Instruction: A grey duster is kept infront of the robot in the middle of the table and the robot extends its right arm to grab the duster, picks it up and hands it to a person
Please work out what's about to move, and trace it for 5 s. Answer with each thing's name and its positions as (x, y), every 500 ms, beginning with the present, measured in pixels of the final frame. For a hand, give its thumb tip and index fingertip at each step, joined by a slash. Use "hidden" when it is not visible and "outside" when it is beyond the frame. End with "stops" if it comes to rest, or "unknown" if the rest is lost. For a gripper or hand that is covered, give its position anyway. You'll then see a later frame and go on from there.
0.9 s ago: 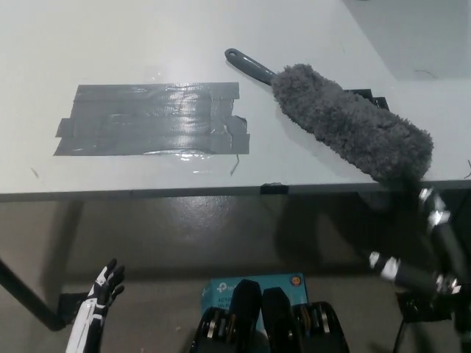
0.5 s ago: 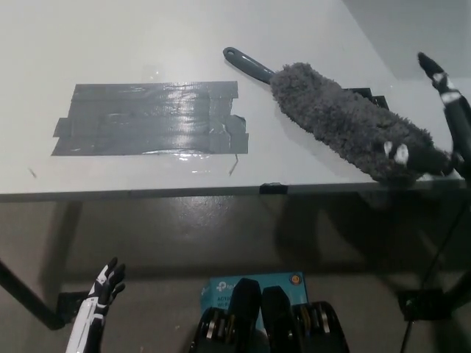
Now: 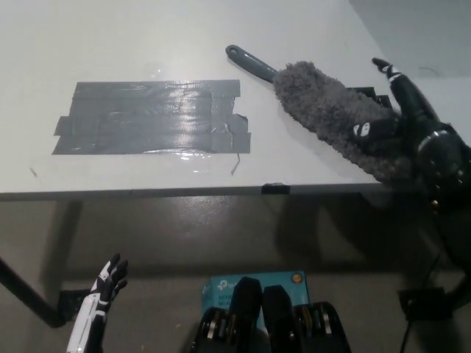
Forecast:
grey fluffy duster: (339, 118) (338, 119) (340, 118) (349, 113) (355, 114) (345, 128) (332, 139) (302, 158) (296, 165) (309, 143) (314, 126)
left robot hand: (125, 268)/(119, 254) (127, 266)/(120, 252) (127, 261)/(120, 247) (128, 255)/(121, 240) (129, 250)/(121, 234) (129, 252)/(122, 236) (129, 253)/(122, 237) (130, 254)/(122, 238) (130, 254)/(122, 238) (130, 252)/(122, 236) (130, 242)/(123, 227)
right robot hand: (352, 131)/(373, 60) (319, 153)/(339, 90) (334, 143)/(348, 95) (348, 133)/(359, 98) (351, 130)/(359, 102) (337, 136)/(345, 114) (325, 145)/(329, 129) (296, 161)/(299, 150) (293, 165)/(291, 156) (308, 140)/(301, 135) (319, 122)/(306, 122)

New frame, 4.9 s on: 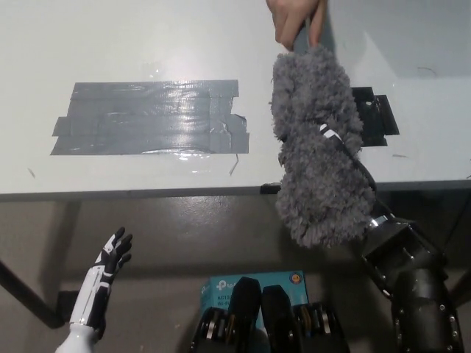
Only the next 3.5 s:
grey fluffy duster: (318, 131) (296, 109) hidden hidden hidden hidden hidden hidden
left robot hand: (130, 243)/(123, 228) (130, 238)/(122, 222) (130, 234)/(122, 218) (130, 234)/(123, 219) (130, 240)/(124, 224) (130, 242)/(123, 227) stops
right robot hand: (320, 125)/(309, 124) (315, 112)/(294, 115) (327, 141)/(299, 118) (334, 215)/(342, 181) (357, 246)/(358, 205) (345, 260)/(358, 212) (337, 270)/(353, 219) (332, 273)/(350, 220)

